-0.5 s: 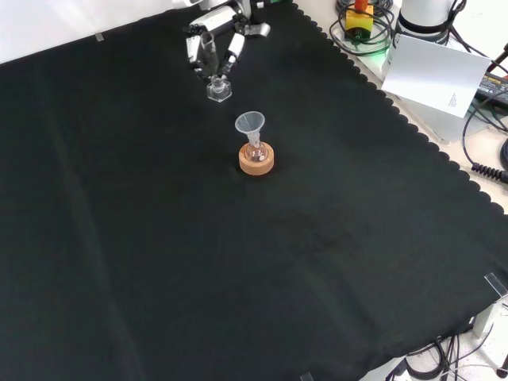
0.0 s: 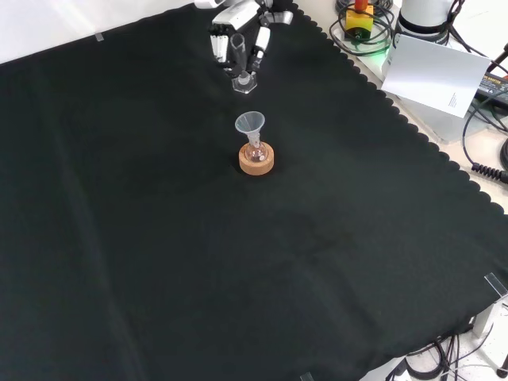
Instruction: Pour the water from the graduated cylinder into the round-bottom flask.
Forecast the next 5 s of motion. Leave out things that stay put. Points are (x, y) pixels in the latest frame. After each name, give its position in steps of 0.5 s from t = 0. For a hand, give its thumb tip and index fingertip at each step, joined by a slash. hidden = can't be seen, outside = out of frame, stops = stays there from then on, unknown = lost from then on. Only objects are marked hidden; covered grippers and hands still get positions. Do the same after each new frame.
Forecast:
clear graduated cylinder: (241, 64) (249, 71) (256, 79) stops
white robot hand: (252, 68)/(232, 74) (260, 78)/(239, 84) (267, 88)/(247, 95) (265, 88)/(245, 96) (265, 89)/(244, 96) (266, 89)/(247, 97) (269, 87)/(250, 97) (270, 85)/(250, 96) stops

